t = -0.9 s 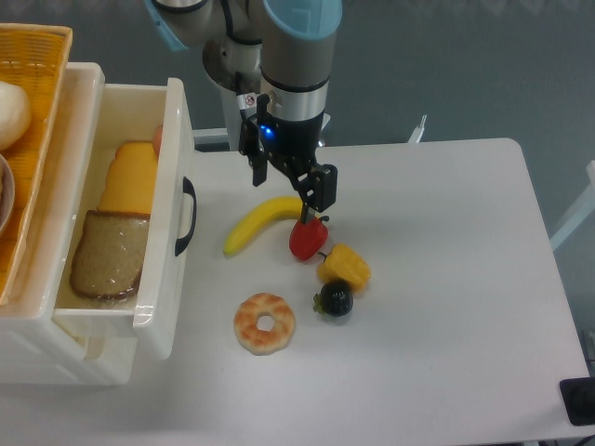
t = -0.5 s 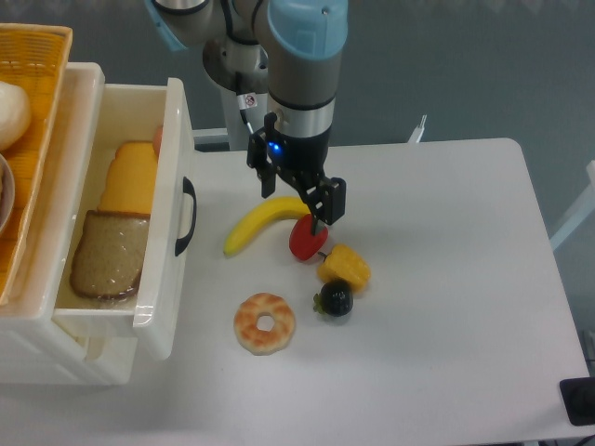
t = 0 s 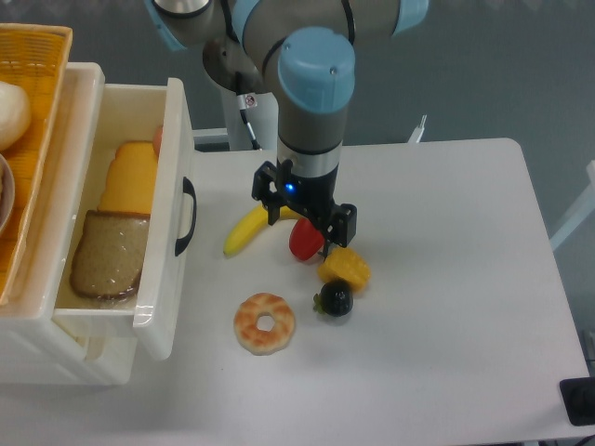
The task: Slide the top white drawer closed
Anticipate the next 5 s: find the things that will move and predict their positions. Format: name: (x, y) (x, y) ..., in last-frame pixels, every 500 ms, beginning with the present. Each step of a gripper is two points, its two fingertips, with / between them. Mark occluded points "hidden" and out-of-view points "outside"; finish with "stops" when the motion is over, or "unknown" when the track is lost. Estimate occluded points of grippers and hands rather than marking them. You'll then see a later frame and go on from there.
white drawer with black handle: (124, 214) (124, 214) (124, 214) (124, 214) (124, 214) (123, 214) (123, 214) (121, 214) (109, 214) (98, 214) (87, 214)
gripper: (324, 250)/(274, 221) (353, 252)/(301, 233) (335, 268)/(283, 257) (299, 281)/(248, 269) (276, 270)/(227, 256) (265, 257)/(216, 243) (260, 258)/(212, 243) (254, 258)/(205, 242) (246, 258)/(197, 240) (236, 260)/(186, 240) (225, 260)/(177, 236)

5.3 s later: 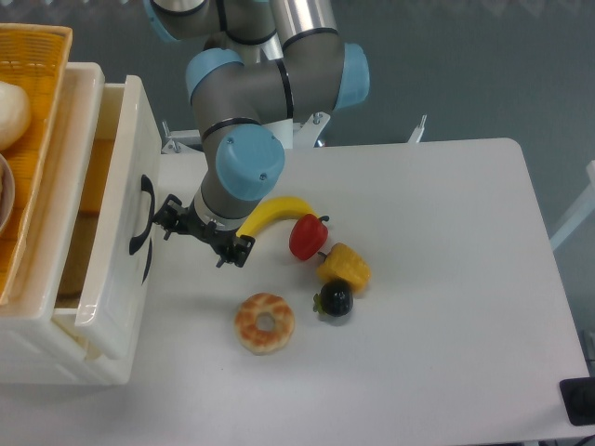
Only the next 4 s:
white drawer with black handle: (80, 214) (73, 214) (69, 214) (65, 214) (60, 214) stops
gripper: (218, 260)/(170, 235) (212, 259)/(164, 234) (205, 257)/(157, 230) (202, 257)/(154, 230) (196, 257)/(149, 230) (197, 257)/(149, 230) (207, 264)/(158, 236) (273, 274)/(228, 239) (346, 246)/(313, 202)

